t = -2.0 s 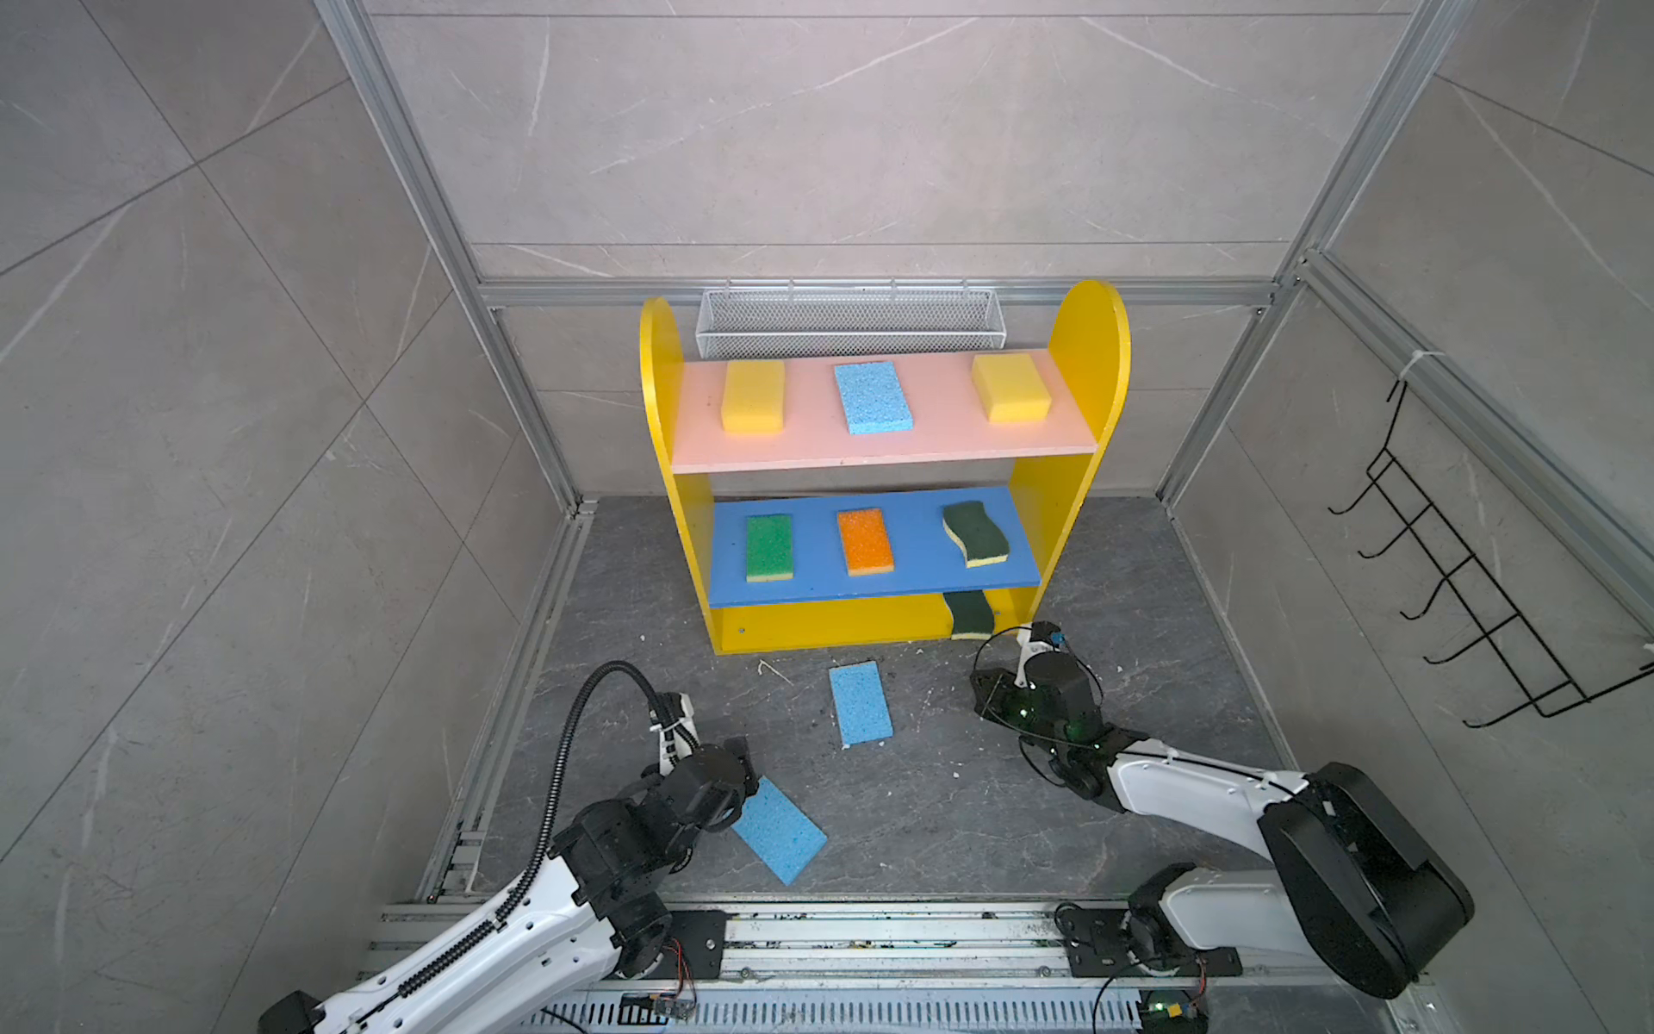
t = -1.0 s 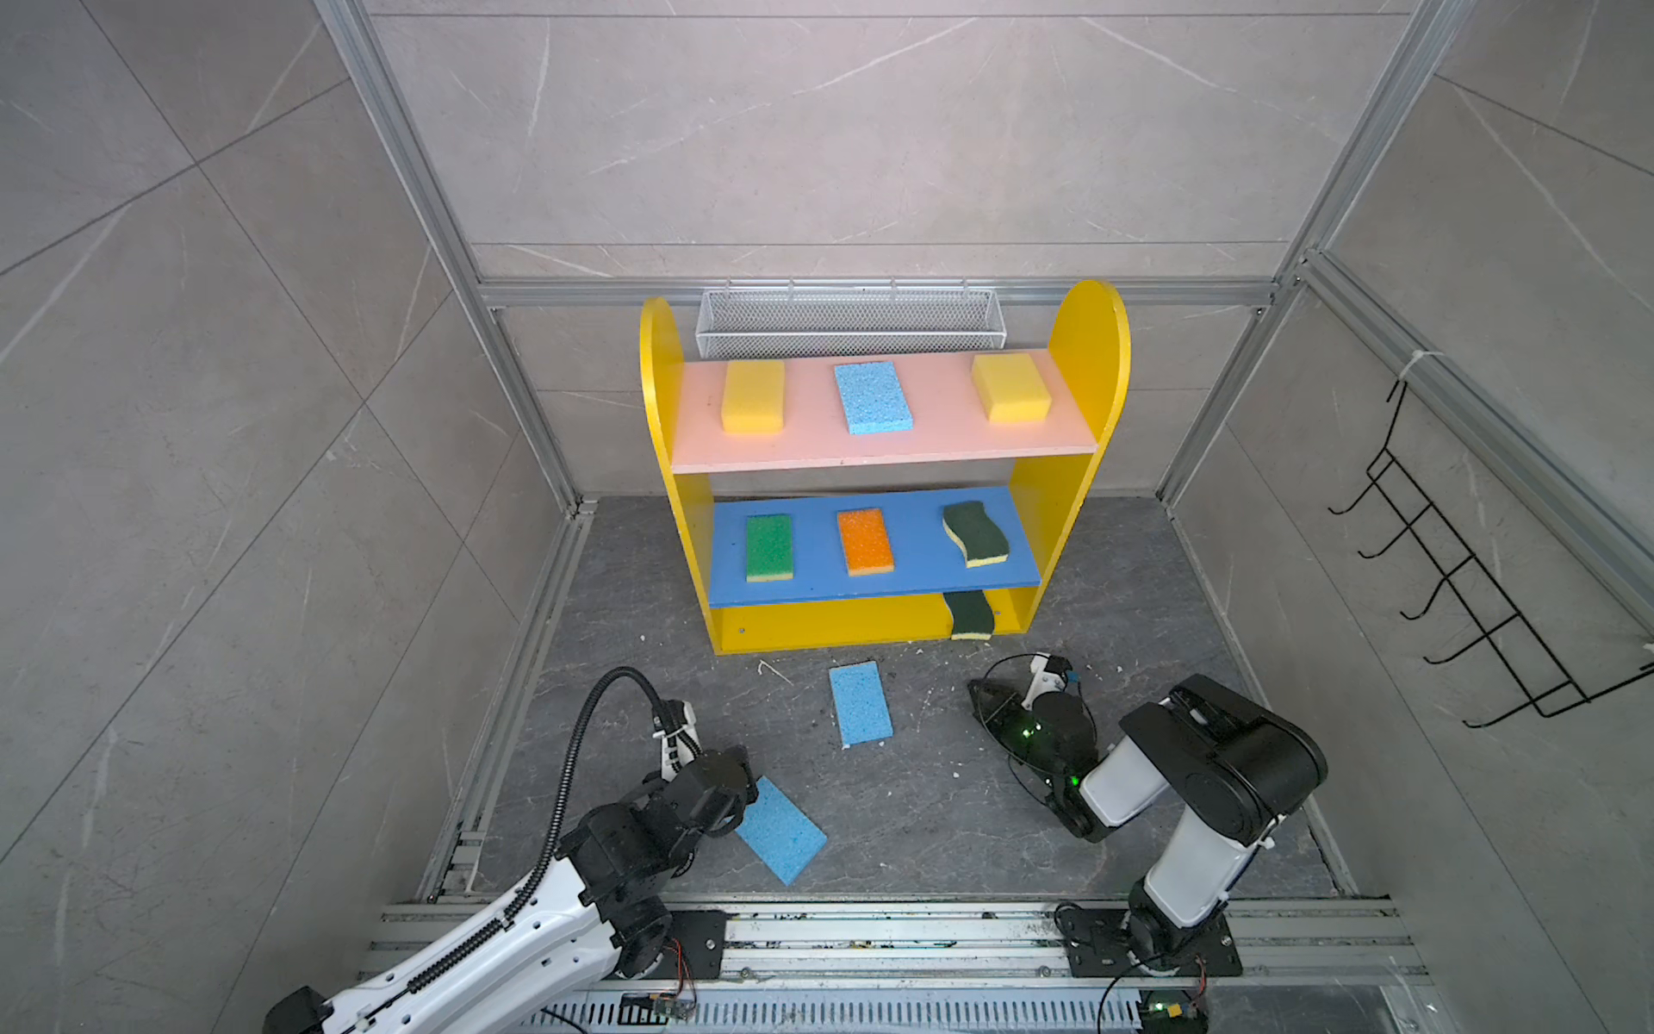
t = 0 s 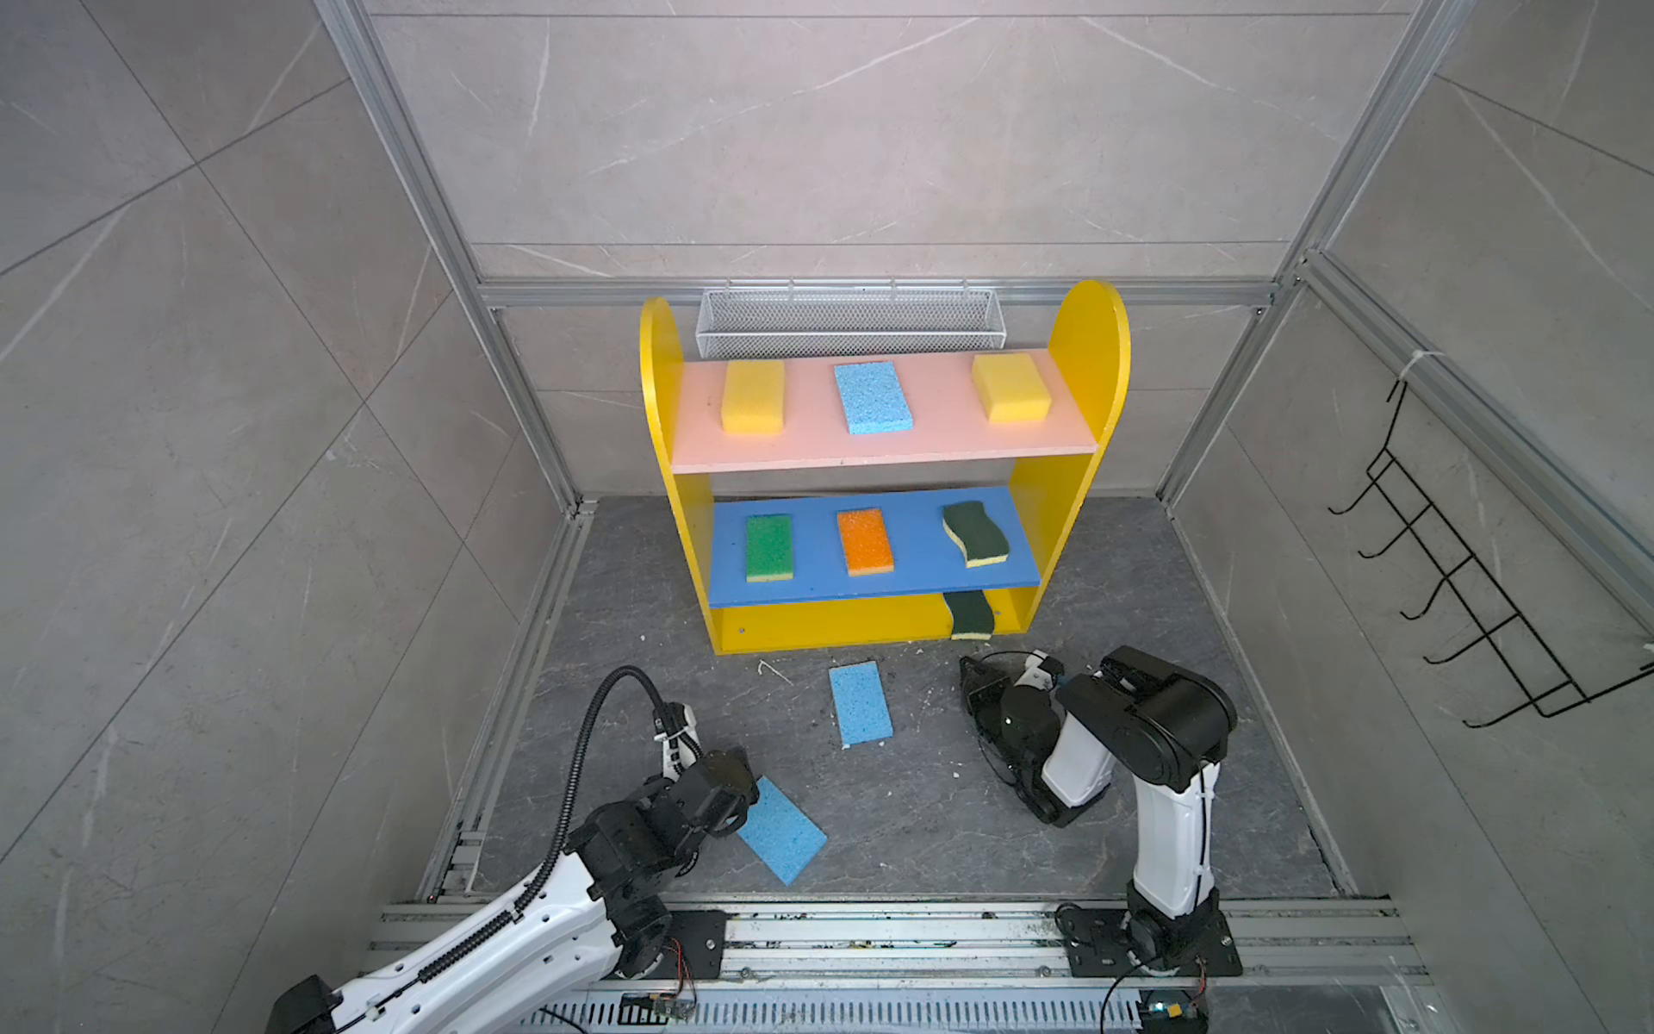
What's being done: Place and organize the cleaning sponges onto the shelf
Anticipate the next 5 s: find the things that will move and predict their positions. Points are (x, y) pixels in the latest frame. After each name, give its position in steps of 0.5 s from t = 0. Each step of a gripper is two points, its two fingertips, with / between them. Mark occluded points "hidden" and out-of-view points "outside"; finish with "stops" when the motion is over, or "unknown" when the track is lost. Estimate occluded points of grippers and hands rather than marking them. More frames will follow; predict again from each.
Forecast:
robot's right gripper: (964, 660)/(965, 661) (968, 652)/(969, 653) (967, 645)/(967, 646) (971, 647)/(971, 649) (967, 642)/(967, 643) (968, 639)/(968, 640) (966, 633)/(966, 634) (969, 627)/(969, 628) (967, 621)/(967, 622) (966, 618)/(966, 619) (976, 652)/(976, 653)

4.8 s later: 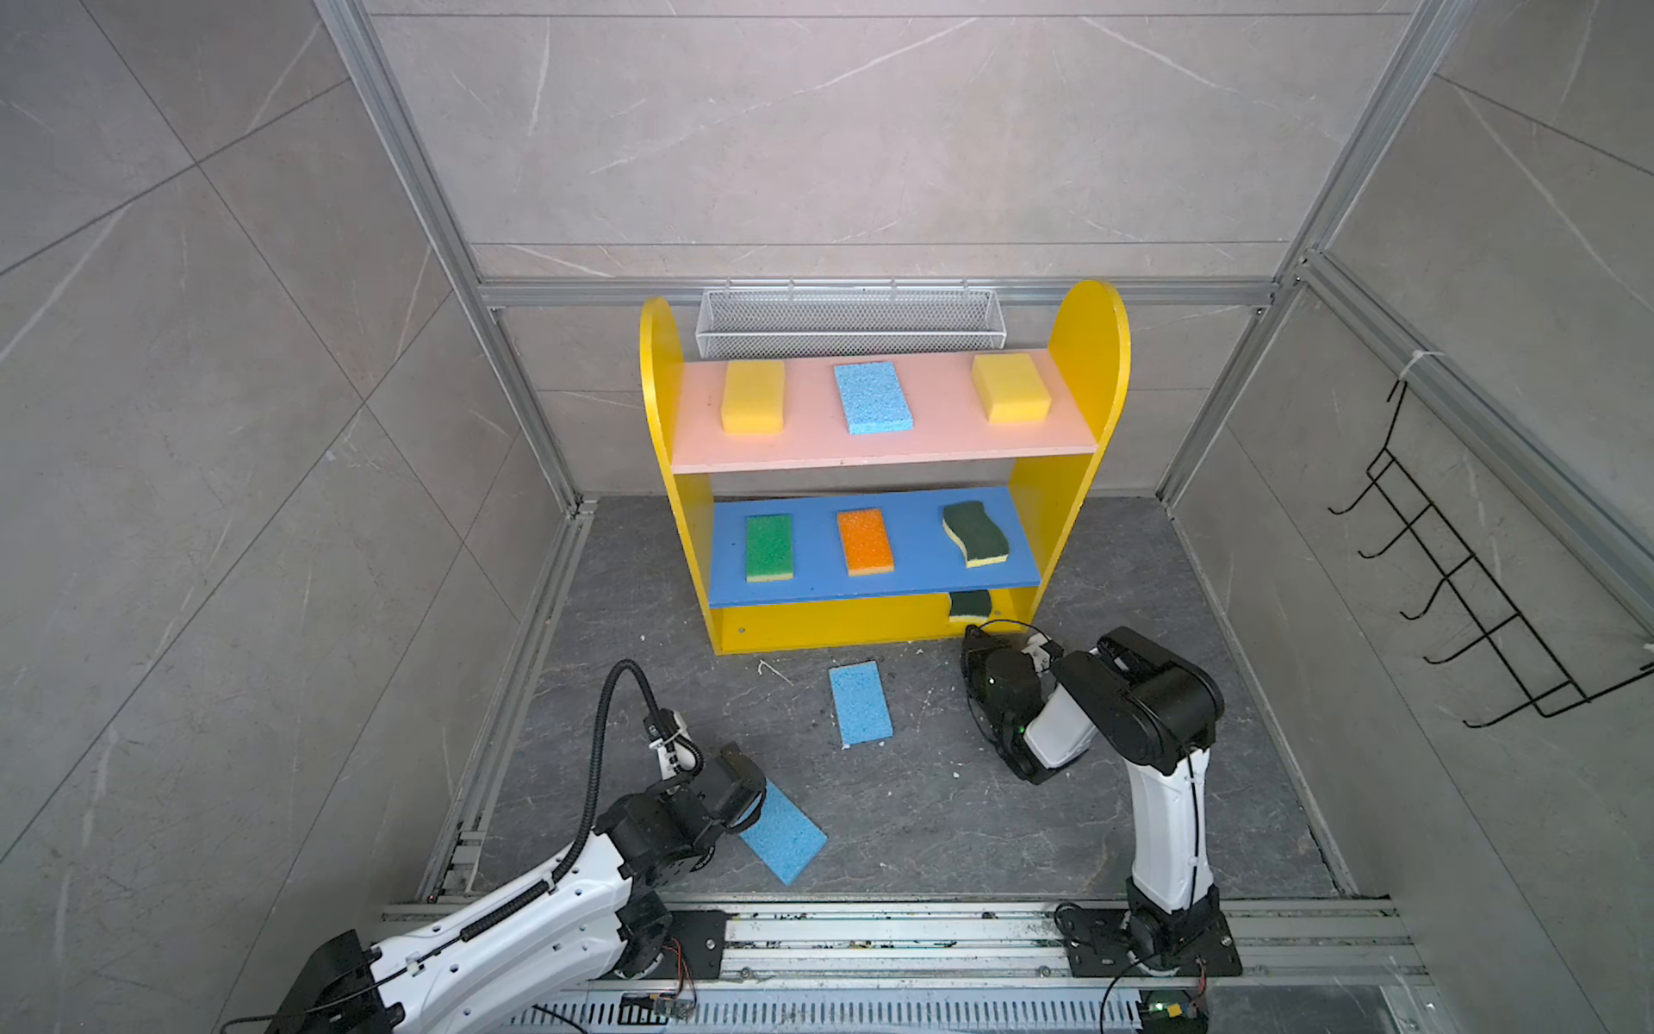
robot's left gripper: (684, 779)/(734, 752) (677, 765)/(731, 739) (668, 766)/(726, 744) (661, 771)/(722, 753) (660, 773)/(721, 756) (665, 763)/(727, 745) stops
robot's right gripper: (970, 629)/(970, 630) (996, 666)/(996, 667) (1045, 638)/(1046, 640) (1040, 658)/(1041, 659) (1026, 632)/(1044, 641) (972, 589)/(1022, 592) (950, 552)/(1014, 552) stops

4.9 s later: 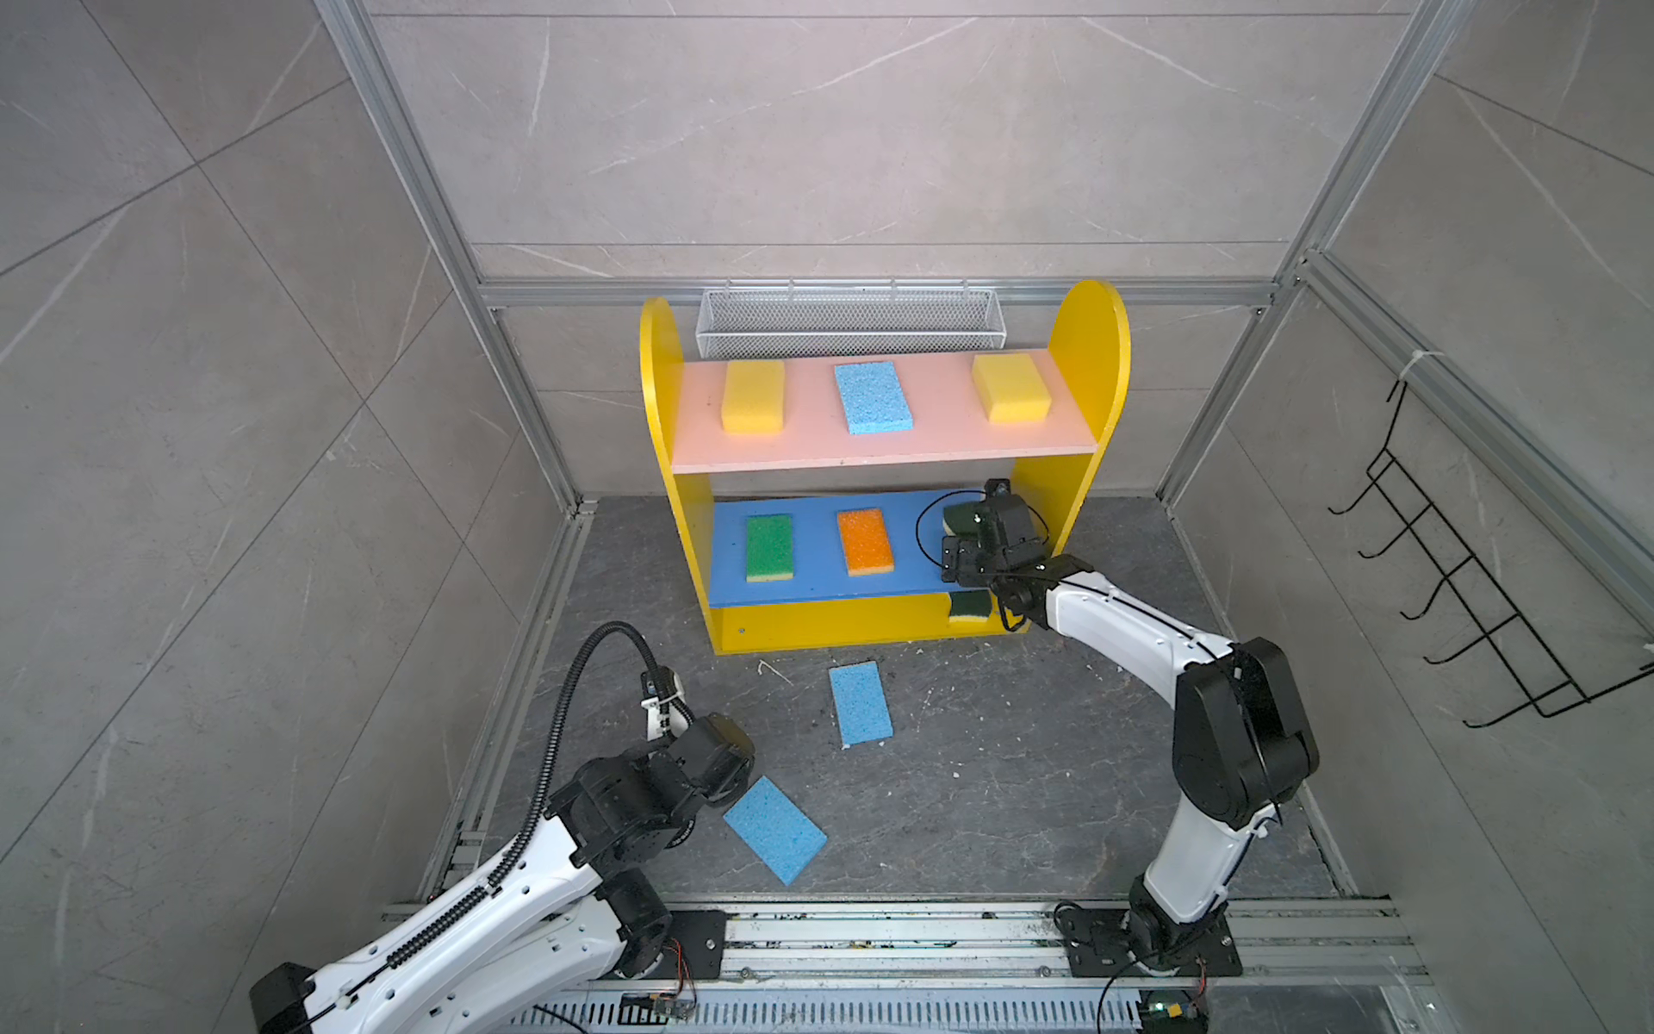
robot's left gripper: (664, 752)/(727, 734) (664, 752)/(727, 734) (664, 752)/(727, 734) (663, 752)/(726, 733) (660, 754)/(723, 735) (666, 784)/(727, 764) (686, 806)/(744, 784) (698, 795)/(753, 771) (680, 809)/(735, 781) stops
robot's right gripper: (950, 550)/(1011, 549) (947, 551)/(1007, 548) (943, 553)/(1002, 549) (943, 557)/(1001, 552) (963, 566)/(1025, 561) (982, 639)/(1044, 636) (972, 697)/(1028, 698) (901, 735)/(955, 724) (847, 731)/(902, 714) (836, 739)/(894, 719) (838, 742)/(898, 723)

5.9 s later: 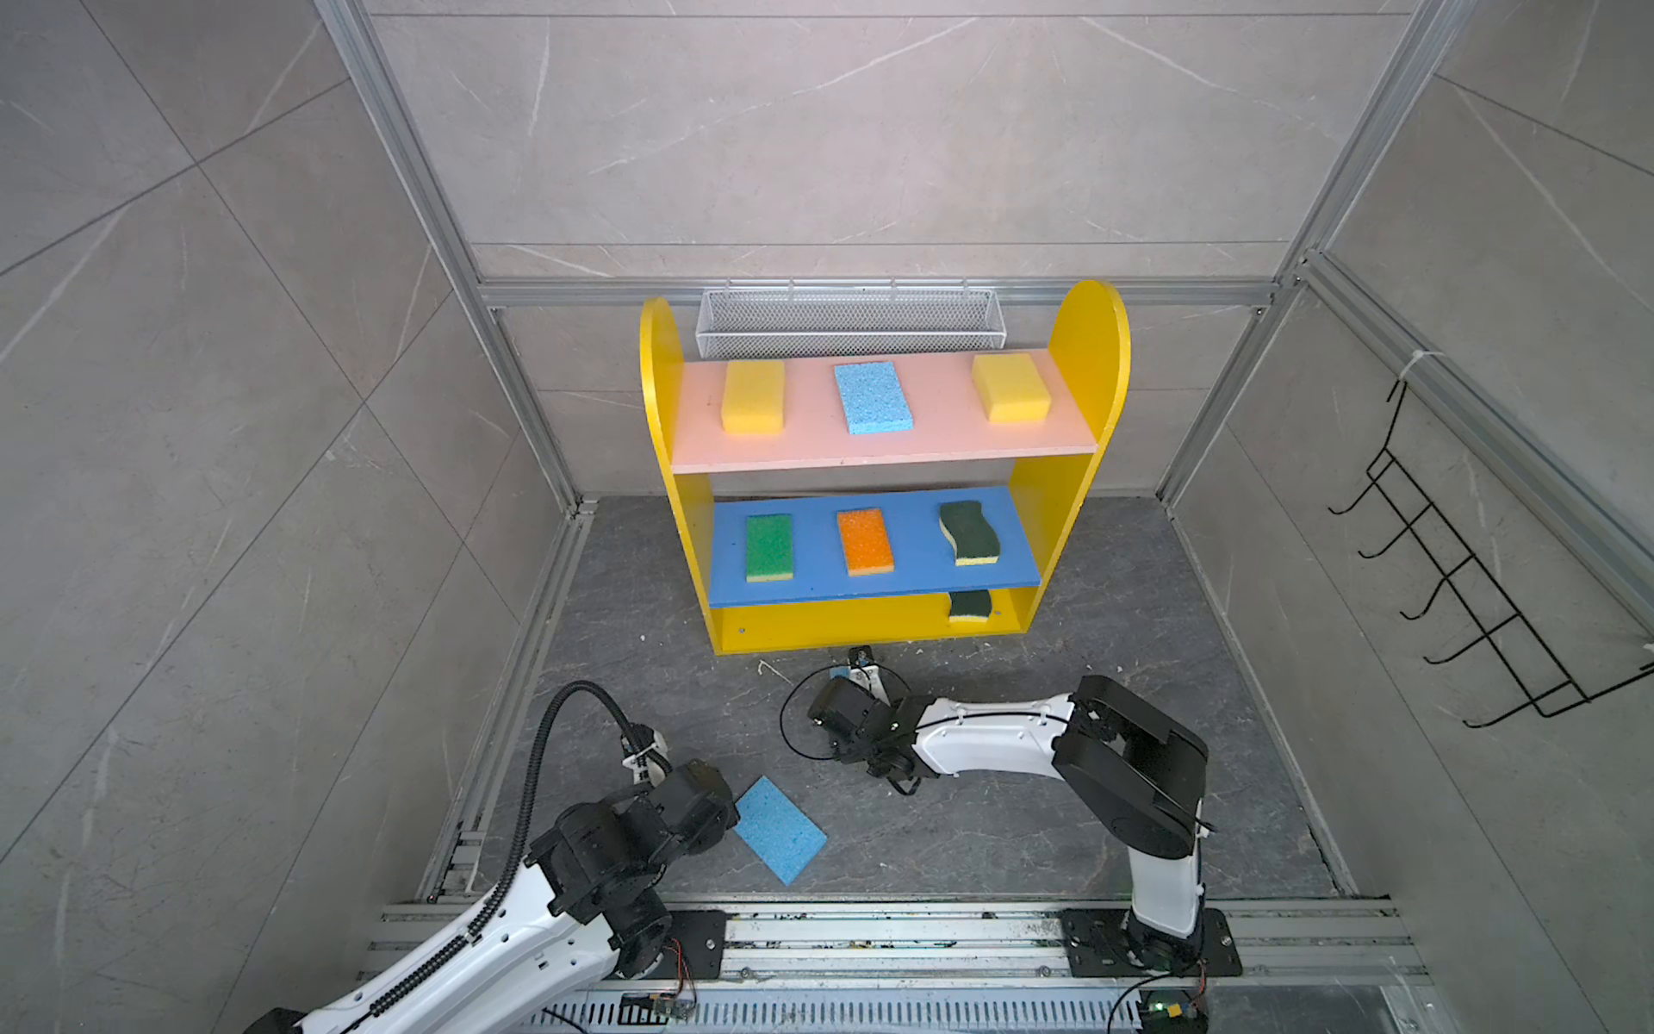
flat blue sponge: (861, 703) (877, 693) (894, 682) (902, 675) (894, 651) (879, 634) (874, 625) (867, 617) hidden hidden hidden
robot's left gripper: (667, 819)/(724, 789) (666, 818)/(723, 789) (665, 817)/(723, 788) (664, 806)/(722, 778) (657, 802)/(716, 774) (652, 789)/(711, 763) stops
robot's right gripper: (841, 725)/(887, 715) (866, 732)/(905, 725) (884, 707)/(924, 703) (893, 699)/(933, 696) (880, 672)/(919, 671) (863, 654)/(900, 649) (858, 634)/(894, 631) (846, 621)/(882, 618) (852, 617)/(886, 615) stops

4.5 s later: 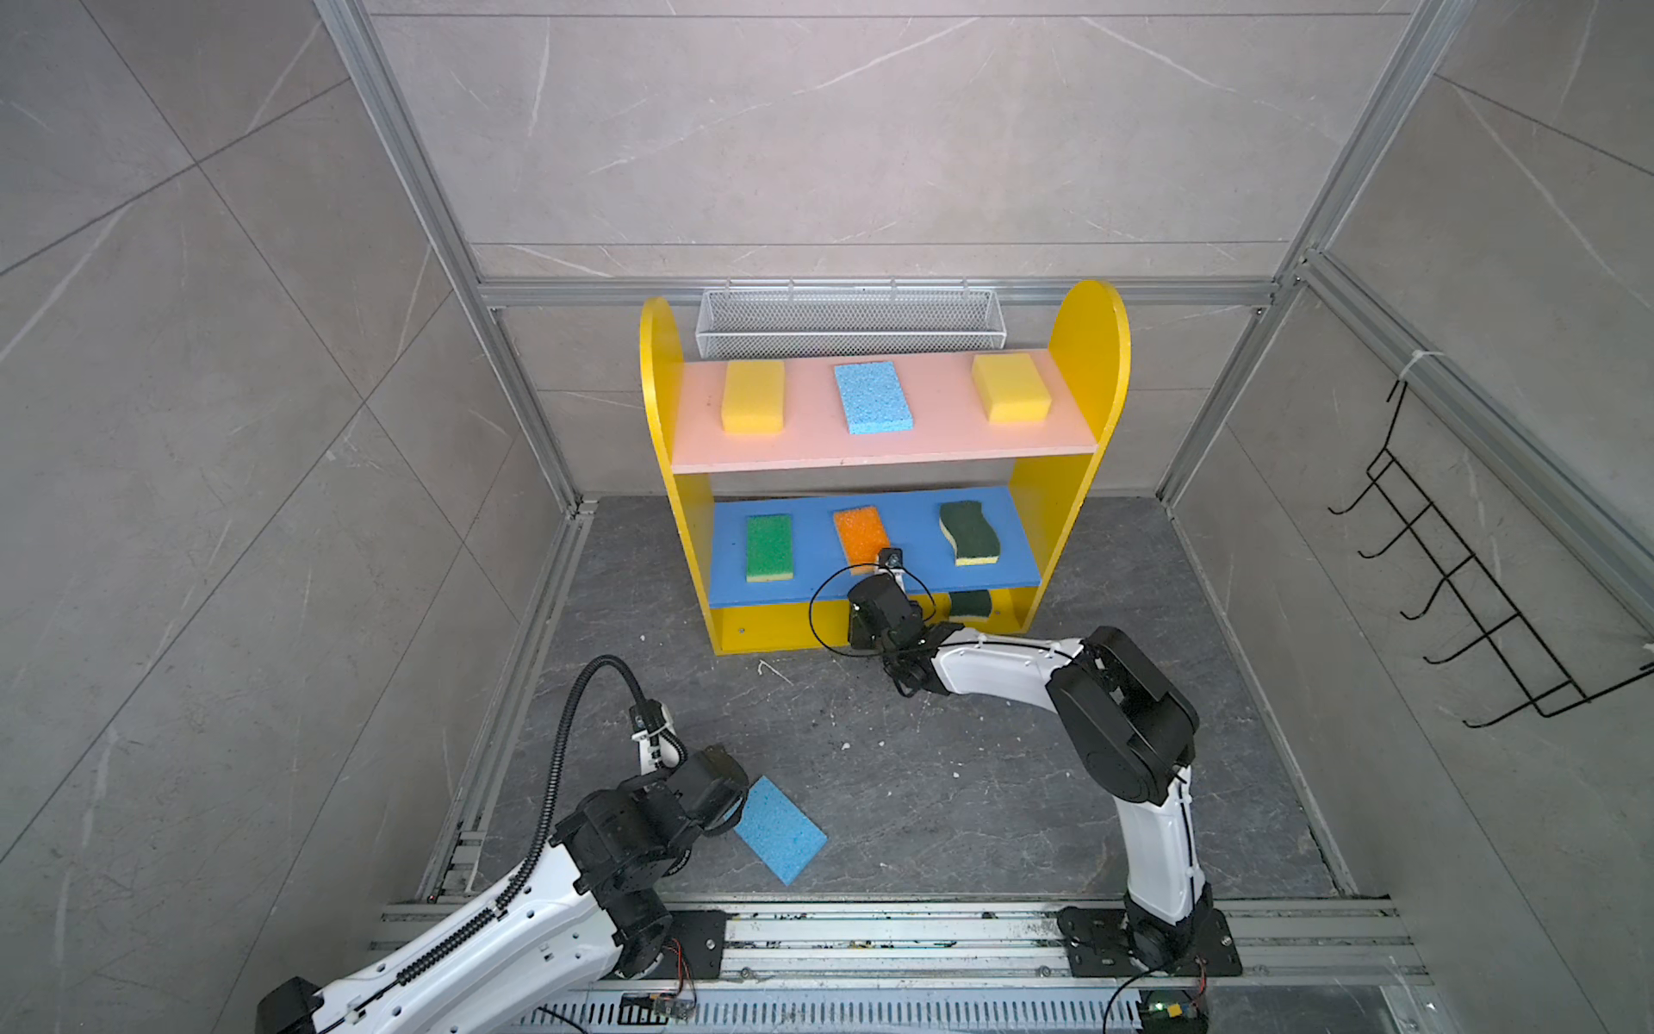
robot's right gripper: (856, 607)/(890, 607) (854, 608)/(893, 608) (851, 610)/(897, 610) (840, 611)/(888, 606) (849, 609)/(902, 601) (855, 600)/(912, 586) (834, 579)/(894, 559) (837, 572)/(896, 555) (833, 565)/(888, 549) (849, 559)/(898, 549) (851, 557)/(898, 550)

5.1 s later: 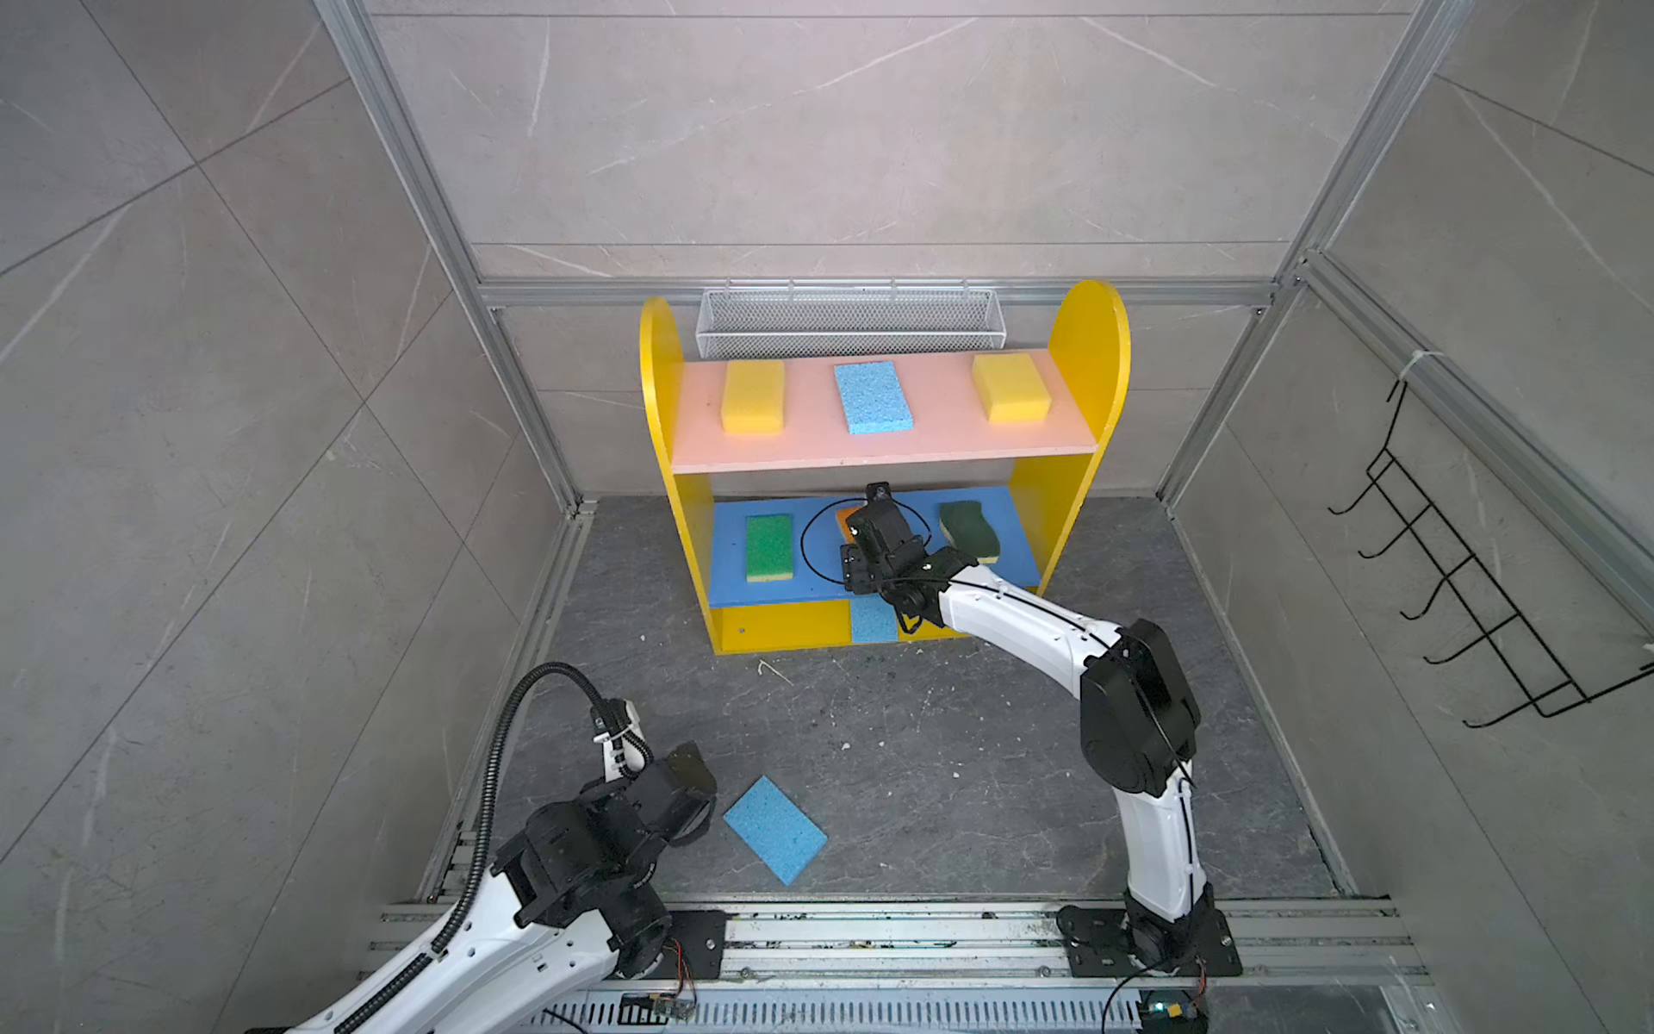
robot's right gripper: (852, 557)/(897, 550) (858, 554)/(896, 551) (857, 556)/(899, 556) (852, 559)/(901, 558) (849, 563)/(901, 561) (878, 615)/(929, 612) (914, 699)/(919, 699) (882, 692)/(883, 693) (884, 690)/(885, 690) (879, 675)/(879, 676) (878, 662)/(879, 662)

